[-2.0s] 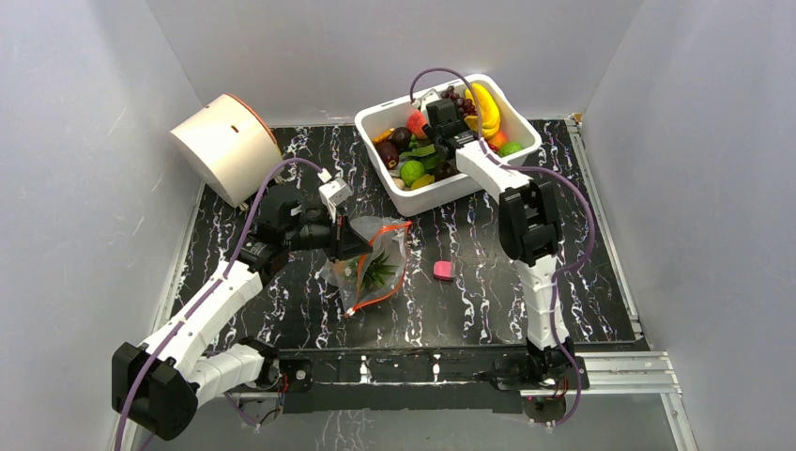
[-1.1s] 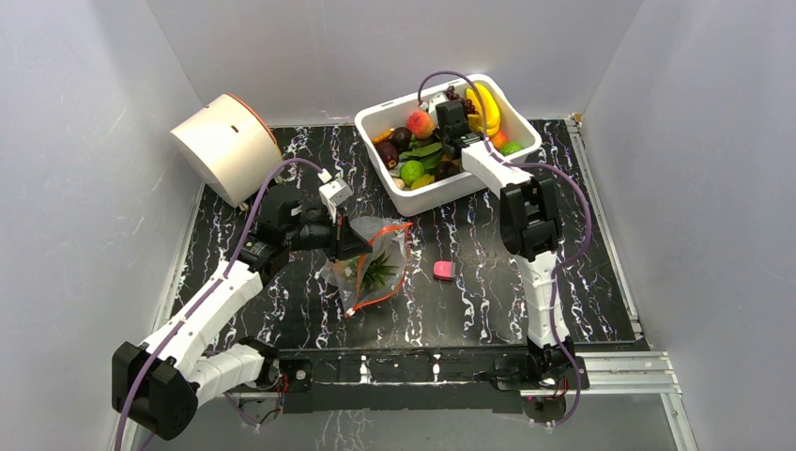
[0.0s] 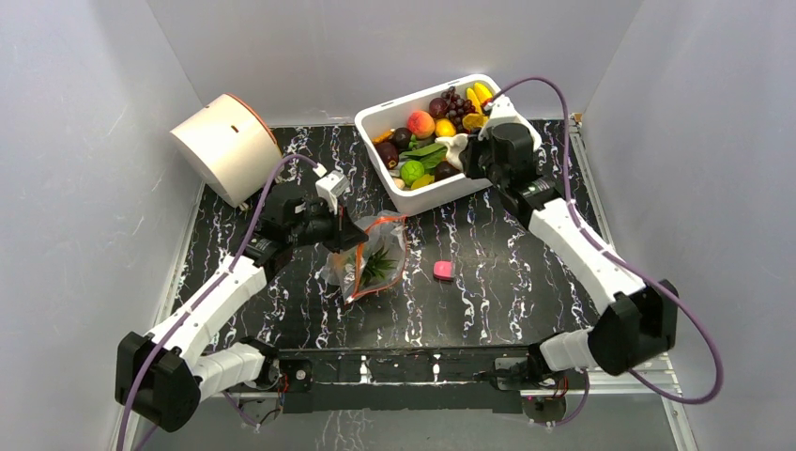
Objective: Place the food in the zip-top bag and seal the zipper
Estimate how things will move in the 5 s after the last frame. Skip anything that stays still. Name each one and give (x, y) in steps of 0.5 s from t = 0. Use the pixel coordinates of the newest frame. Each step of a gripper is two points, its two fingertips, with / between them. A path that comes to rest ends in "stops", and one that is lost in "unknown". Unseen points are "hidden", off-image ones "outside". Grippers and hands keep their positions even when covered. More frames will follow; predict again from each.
white garlic bulb: (454, 148) (444, 198) (422, 219) (404, 229) (393, 236) (386, 236) hidden hidden (379, 234) (379, 237) (381, 243)
robot's left gripper: (368, 236)/(368, 236) (369, 227)/(369, 227) (370, 223)/(370, 223) (376, 226)/(376, 226) (382, 226)/(382, 226) (384, 227)/(384, 227) (386, 223)/(386, 223) (380, 225)/(380, 225) (369, 231)/(369, 231) (363, 233)/(363, 233) (362, 239)/(362, 239)
robot's right gripper: (462, 154)/(463, 154) (449, 206)/(449, 206) (420, 234)/(420, 234) (404, 242)/(404, 242) (396, 241)/(397, 241) (382, 232)/(382, 233) (373, 235)/(377, 236) (378, 230)/(392, 231) (396, 213)/(409, 210) (403, 159)/(421, 153) (440, 136)/(461, 129)

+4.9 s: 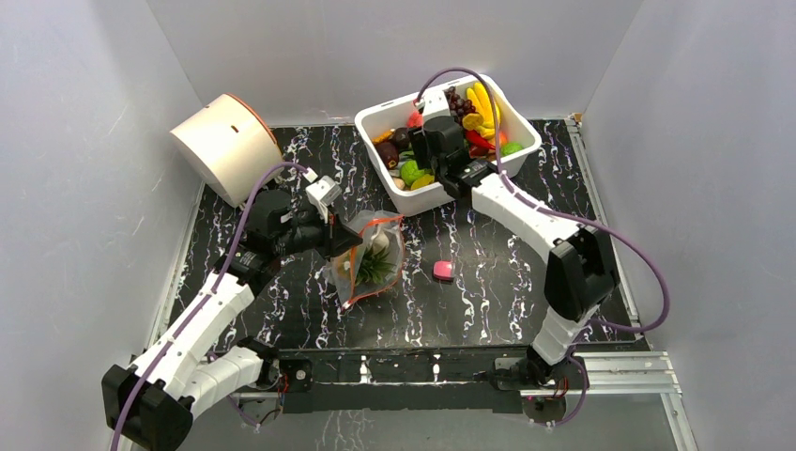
clear zip-top bag with orange zipper: (367, 258) (367, 259) (367, 259) (367, 259) (367, 259) (365, 256) (356, 237) (343, 226) (345, 233) stops
small toy pineapple: (367, 265) (367, 265) (367, 265) (367, 265) (367, 265) (365, 263) (357, 248) (342, 238) stops
white garlic bulb: (381, 243) (381, 243) (381, 243) (381, 243) (381, 243) (377, 241) (366, 227) (354, 219) hidden hidden hidden
yellow banana bunch: (484, 110) (484, 110) (484, 110) (484, 110) (485, 110) (480, 100) (463, 101) (433, 126) (410, 175) (398, 229) (394, 250)
robot's left gripper: (362, 238)/(362, 238) (362, 240)/(362, 240) (362, 240)/(362, 240) (362, 240)/(362, 240) (361, 239)/(361, 239) (357, 236)/(357, 236) (349, 211)/(349, 211) (329, 194)/(329, 194) (355, 207)/(355, 207) (363, 207)/(363, 207) (364, 208)/(364, 208)
robot's right gripper: (425, 147)/(445, 141) (454, 131)/(478, 119) (462, 128)/(483, 113) (468, 125)/(480, 115) (469, 125)/(481, 115) (464, 115)/(479, 106) (459, 119)/(479, 112) (439, 153)/(458, 147) (433, 197)/(446, 190) (422, 243)/(432, 242) (417, 248)/(427, 250)

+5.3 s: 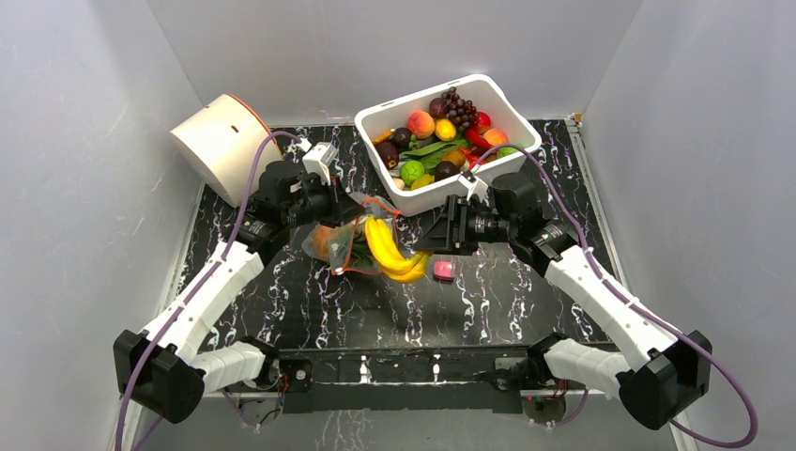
clear zip-top bag with orange zipper: (351, 234) (357, 239) (366, 238) (369, 236) (367, 236) (364, 237) (363, 239) (363, 242) (363, 244) (362, 237) (348, 228)
yellow banana bunch: (393, 252) (391, 239) (391, 231) (378, 229) (366, 229) (361, 230) (365, 235) (370, 242) (374, 245) (372, 230) (359, 218)
robot's left gripper: (364, 209)/(364, 209) (372, 216)/(372, 216) (377, 216)/(377, 216) (379, 214)/(379, 214) (381, 216)/(381, 216) (381, 216)/(381, 216) (379, 217)/(379, 217) (377, 219)/(377, 219) (376, 217)/(376, 217) (369, 208)/(369, 208) (356, 198)/(356, 198)
robot's right gripper: (416, 246)/(426, 249) (411, 233)/(421, 238) (409, 223)/(419, 230) (392, 224)/(403, 230) (378, 231)/(390, 236) (372, 236)/(384, 240) (380, 246)/(402, 247) (404, 254)/(414, 253) (412, 274)/(419, 274) (384, 241)/(384, 241) (363, 253)/(363, 253)

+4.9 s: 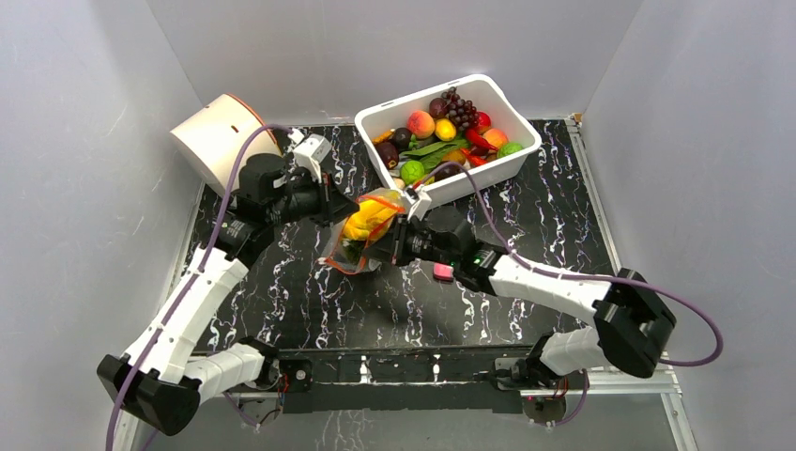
clear zip-top bag with orange zipper: (361, 232) (349, 239) (352, 253) (352, 254) stops
small toy pineapple: (352, 244) (335, 249) (338, 262) stops
yellow banana bunch: (369, 218) (364, 225) (371, 235) (372, 237) (372, 244) stops
robot's left gripper: (359, 206)/(359, 206) (359, 224)/(359, 224) (366, 228)/(366, 228) (368, 228)/(368, 228) (366, 234)/(366, 234) (368, 236)/(368, 236) (368, 236)/(368, 236) (368, 236)/(368, 236) (367, 235)/(367, 235) stops
robot's right gripper: (363, 252)/(363, 252) (368, 259)/(368, 259) (384, 254)/(393, 252) (393, 200)/(412, 193) (412, 151)/(433, 145) (432, 142)/(450, 136) (434, 134)/(454, 127) (435, 138)/(455, 130) (440, 134)/(453, 128) stops

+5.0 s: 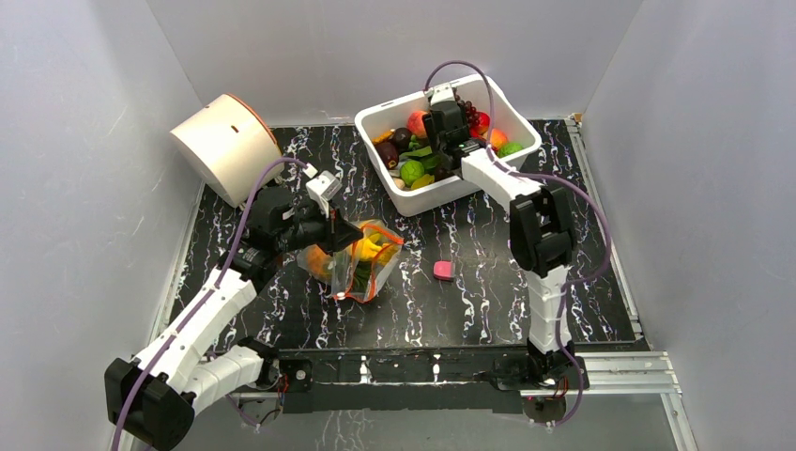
clear zip-top bag with orange zipper: (351, 260) (351, 260) (351, 257) (352, 254) (351, 252) (354, 250) (359, 248) (363, 246) stops
small toy pineapple: (335, 264) (335, 264) (335, 262) (337, 260) (336, 259) (340, 259) (347, 258) (351, 256) stops
yellow banana bunch: (369, 244) (369, 243) (370, 241) (370, 237) (367, 234) (369, 232) (369, 232) (373, 229) stops
yellow mango: hidden hidden (431, 170) (411, 209) (384, 248) (375, 256) (354, 254) (361, 258) stops
robot's left gripper: (363, 233)/(363, 233) (360, 232)/(360, 232) (359, 226)/(359, 226) (363, 220)/(363, 220) (365, 215)/(365, 215) stops
robot's right gripper: (442, 135)/(457, 131) (443, 147)/(459, 144) (436, 186)/(450, 183) (420, 222)/(430, 218) (395, 258)/(403, 253) (381, 263)/(391, 259) (369, 261)/(380, 259) (363, 258)/(376, 257) (369, 257)/(387, 253) (387, 247)/(393, 245) (389, 265)/(395, 264)

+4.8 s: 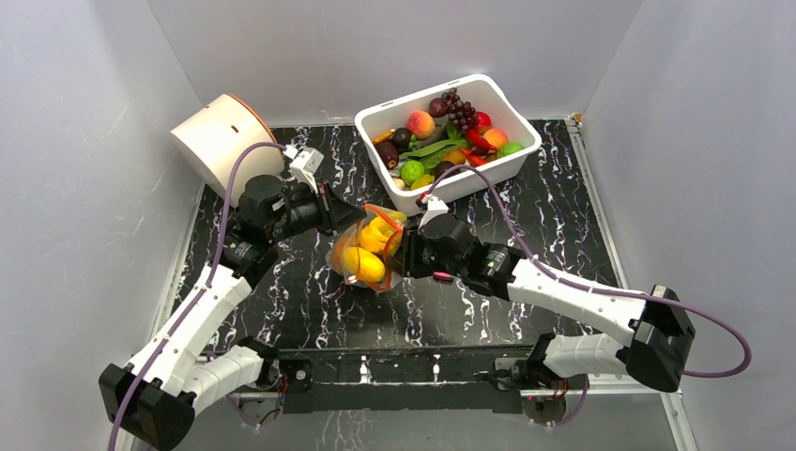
clear zip-top bag with orange zipper: (368, 249) (363, 241) (358, 233) (349, 240) (340, 249) (339, 253) (342, 255) (346, 256) stops
small toy pineapple: (354, 258) (352, 253) (350, 249) (340, 253) (327, 259) (327, 262) (329, 263) stops
yellow banana bunch: (381, 232) (371, 225) (362, 219) (359, 224) (357, 232) (358, 234) (362, 235) (365, 239) stops
yellow mango: (363, 264) (352, 262) (340, 261) (333, 264) (327, 268) (331, 271) (336, 274) (339, 276) stops
robot's left gripper: (365, 212)/(365, 212) (365, 212)/(365, 212) (342, 204)/(342, 204) (330, 208)/(330, 208) (341, 223)/(341, 223) (353, 226)/(353, 226) (357, 227)/(357, 227) (359, 229)/(359, 229) stops
robot's right gripper: (388, 265)/(394, 264) (382, 273)/(387, 273) (373, 244)/(373, 244) (368, 243)/(368, 243) (361, 251)/(361, 251) (371, 249)/(373, 248) (374, 217)/(391, 211) (398, 163)/(415, 156) (393, 147)/(414, 141) (390, 133)/(416, 139) (390, 134)/(414, 142)

